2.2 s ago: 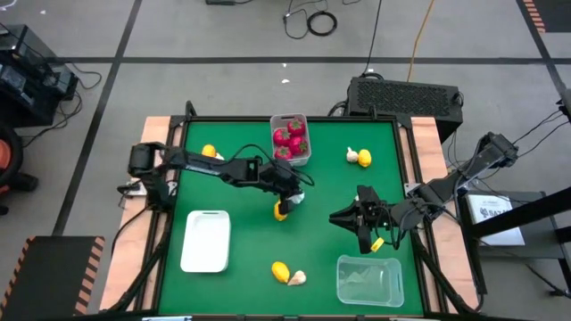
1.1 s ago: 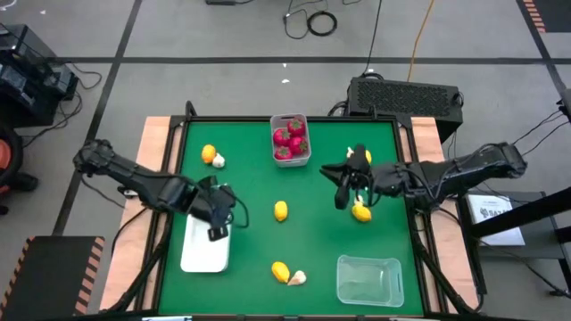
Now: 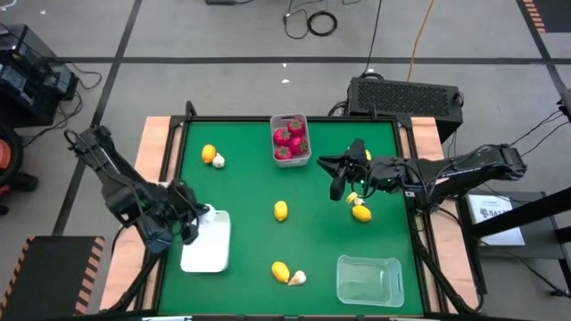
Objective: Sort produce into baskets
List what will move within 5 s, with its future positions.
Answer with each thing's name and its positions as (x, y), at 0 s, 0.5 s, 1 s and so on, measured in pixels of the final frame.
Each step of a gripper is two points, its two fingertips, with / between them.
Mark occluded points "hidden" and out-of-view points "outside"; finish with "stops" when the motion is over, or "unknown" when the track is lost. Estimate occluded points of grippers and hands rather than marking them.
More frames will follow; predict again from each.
robot's left gripper: (210, 210)/(210, 210) (216, 226)/(216, 226) (213, 222)/(215, 228) (223, 191)/(227, 197) (226, 153)/(231, 157) (222, 148)/(230, 159) (220, 149)/(225, 163) (219, 155)/(222, 169) (219, 155)/(221, 169) (218, 158)/(220, 165) (229, 183)/(231, 189)
robot's right gripper: (317, 161)/(318, 158) (305, 167)/(307, 165) (304, 172)/(305, 170) (303, 176)/(304, 174) (303, 191)/(303, 188) (304, 202)/(305, 199) stops

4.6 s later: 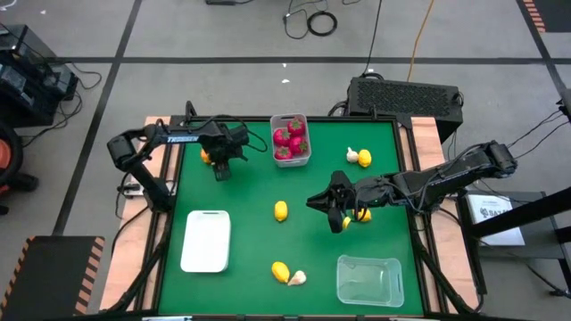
white garlic bulb: hidden (224, 206) (221, 215) hidden hidden hidden (219, 236) hidden hidden hidden hidden
robot's left gripper: (218, 160)/(220, 167) (229, 190)/(231, 196) (216, 220)/(217, 228) (210, 225)/(212, 233) (205, 219)/(208, 233) (233, 228)/(233, 243) (280, 227)/(281, 242) (279, 257)/(275, 274) (301, 262)/(299, 281) (304, 259)/(304, 277) (303, 266)/(303, 284)
robot's right gripper: (306, 204)/(307, 201) (306, 204)/(307, 201) (307, 202)/(307, 199) (306, 196)/(306, 193) (306, 196)/(306, 193) (306, 201)/(307, 199) (315, 229)/(315, 226) (316, 240)/(316, 237) (316, 264)/(315, 260) (337, 278)/(337, 274) (342, 275)/(342, 271)

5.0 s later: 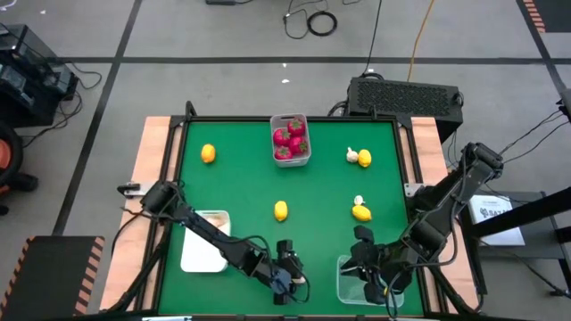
cream garlic bulb: (297, 278) hidden hidden hidden hidden hidden hidden hidden hidden hidden (203, 251)
robot's left gripper: (303, 266)/(303, 284) (307, 269)/(304, 286) (305, 268)/(302, 285) (302, 269)/(299, 285) (303, 267)/(301, 281) (310, 264)/(309, 275) (270, 227)/(269, 238) (221, 206)/(223, 216) (208, 226)/(211, 235) (202, 225)/(207, 239) (221, 216)/(227, 231)
robot's right gripper: (342, 275)/(342, 271) (342, 273)/(341, 269) (341, 274)/(341, 270) (341, 274)/(341, 270) (341, 274)/(341, 270) (341, 274)/(341, 270) (341, 274)/(341, 270) (339, 271)/(338, 267) (327, 260)/(327, 256) (319, 240)/(320, 237) (329, 213)/(331, 210)

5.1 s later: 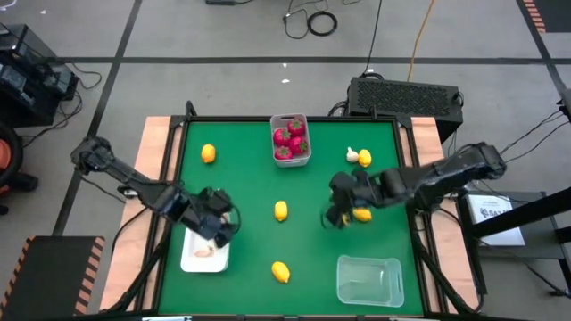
pinkish garlic bulb: (352, 155) hidden (352, 155) hidden hidden hidden hidden (309, 175) (272, 198) (244, 213) (216, 228)
robot's left gripper: (232, 211)/(238, 225) (250, 166)/(261, 175) (253, 153)/(262, 164) (253, 152)/(260, 165) (251, 153)/(258, 165) (251, 153)/(258, 165) (250, 154)/(257, 166) (231, 159)/(240, 171) (212, 165)/(218, 178) (201, 168)/(208, 181) (201, 167)/(208, 180)
robot's right gripper: (330, 200)/(332, 198) (340, 144)/(341, 142) (356, 133)/(364, 124) (348, 146)/(361, 135) (344, 162)/(355, 148) (347, 165)/(356, 154) (347, 163)/(352, 157) (310, 189)/(311, 182) (264, 208)/(266, 199) (216, 227)/(218, 217) (199, 239)/(201, 228)

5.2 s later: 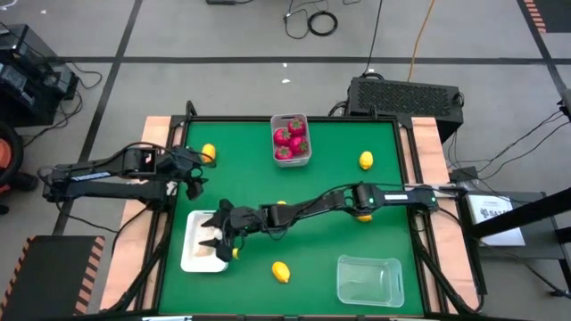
pinkish garlic bulb: (204, 235) (200, 245) stops
small white garlic bulb: hidden (359, 201) (359, 201) (359, 201) (359, 201) (359, 201) hidden hidden (288, 195) (235, 221) (205, 234)
robot's left gripper: (201, 167)/(208, 180) (201, 167)/(208, 179) (205, 171)/(213, 182) (217, 173)/(225, 181) (240, 172)/(248, 178) (252, 187)/(259, 194) (252, 189)/(259, 197) (251, 191)/(258, 200) (232, 194)/(239, 204) (220, 185)/(225, 199) (217, 180)/(222, 194)
robot's right gripper: (199, 241)/(201, 225) (215, 240)/(220, 221) (300, 204)/(312, 187) (338, 192)/(353, 182) (350, 196)/(366, 190) (348, 201)/(363, 196) (348, 205)/(359, 200) (329, 203)/(333, 201) (286, 195)/(287, 192) (230, 223)/(231, 218) (199, 234)/(200, 229)

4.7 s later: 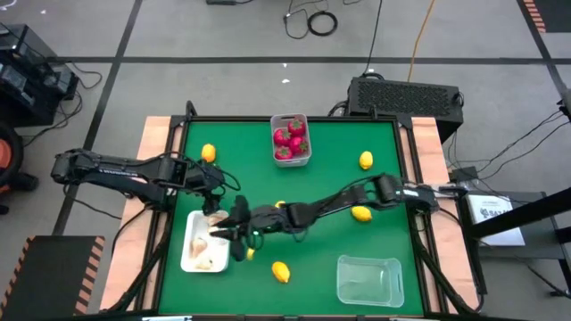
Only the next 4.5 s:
small white garlic bulb: (214, 231) (204, 237) (208, 246) stops
yellow lemon: (280, 210) (280, 210) (280, 210) (280, 210) hidden (280, 210) (280, 210) (280, 211) (288, 211) (297, 211)
robot's left gripper: (219, 184)/(223, 198) (216, 178)/(222, 192) (216, 178)/(222, 192) (216, 178)/(222, 192) (228, 181)/(235, 194) stops
robot's right gripper: (211, 230)/(212, 225) (198, 236)/(199, 228) (200, 238)/(202, 224) (238, 224)/(242, 209) (293, 209)/(302, 197) (274, 203)/(286, 195) (276, 207)/(288, 201) (273, 212)/(286, 205) (276, 219)/(288, 212) (281, 217)/(288, 212)

